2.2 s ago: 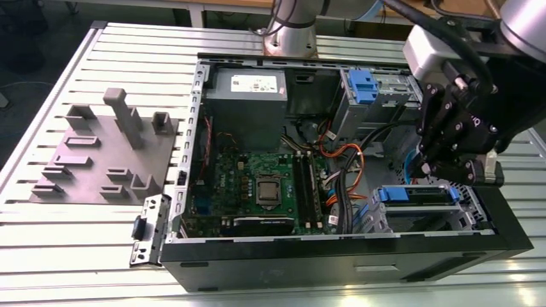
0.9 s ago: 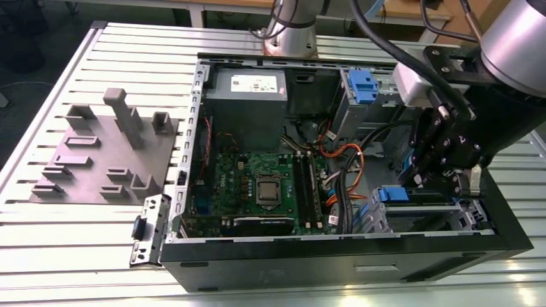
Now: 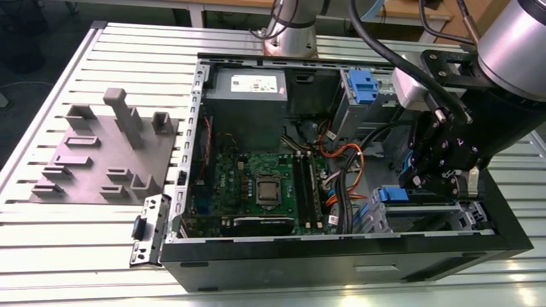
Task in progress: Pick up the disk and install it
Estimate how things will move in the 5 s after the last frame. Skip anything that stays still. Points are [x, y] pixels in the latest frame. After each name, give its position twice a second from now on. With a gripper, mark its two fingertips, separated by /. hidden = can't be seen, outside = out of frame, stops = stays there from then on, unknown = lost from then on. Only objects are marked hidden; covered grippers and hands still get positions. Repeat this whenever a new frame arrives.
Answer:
gripper: [410, 184]/[410, 184] [410, 184]/[410, 184] [413, 184]/[413, 184] [425, 184]/[425, 184] [438, 184]/[438, 184] [443, 184]/[443, 184] [444, 182]/[444, 182] [449, 179]/[449, 180] [454, 176]/[455, 177] [455, 173]/[455, 173] [454, 168]/[454, 169]

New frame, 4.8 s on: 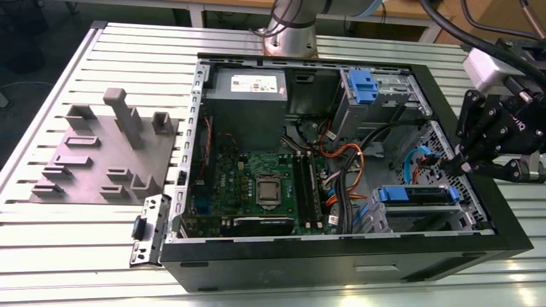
gripper: [455, 171]/[455, 171] [453, 166]/[453, 166] [452, 164]/[452, 165] [452, 164]/[452, 165] [452, 164]/[452, 165] [451, 160]/[453, 165] [448, 155]/[453, 163] [448, 156]/[453, 165] [447, 155]/[453, 168] [447, 156]/[453, 169] [447, 160]/[452, 168]

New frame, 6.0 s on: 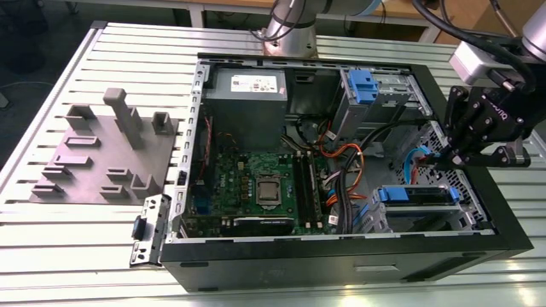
gripper: [444, 163]/[446, 166] [444, 164]/[446, 168] [445, 168]/[447, 172] [444, 170]/[446, 174] [444, 173]/[446, 177] [444, 176]/[446, 180] [443, 178]/[445, 182] [441, 178]/[443, 182] stops

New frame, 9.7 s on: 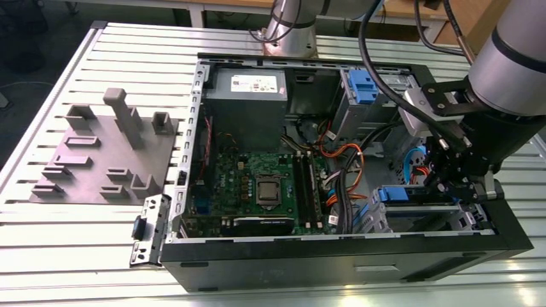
gripper: [435, 186]/[437, 190] [434, 186]/[437, 191] [436, 181]/[441, 190] [437, 180]/[441, 189] [439, 185]/[439, 185] [439, 185]/[439, 185] [439, 185]/[439, 185] [438, 185]/[439, 185] [440, 182]/[440, 183] [444, 178]/[444, 178] [447, 174]/[447, 174]

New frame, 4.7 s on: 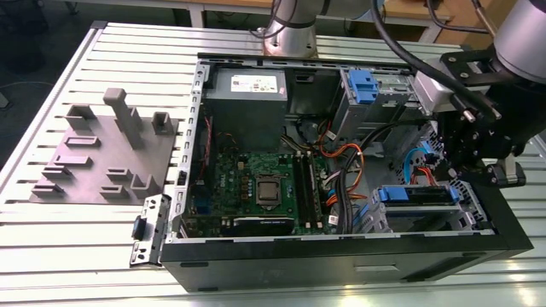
gripper: [445, 176]/[446, 176] [448, 172]/[448, 173] [445, 171]/[445, 172] [444, 169]/[444, 170] [443, 165]/[443, 165] [440, 160]/[440, 161] [436, 157]/[436, 157] [434, 156]/[434, 156] stops

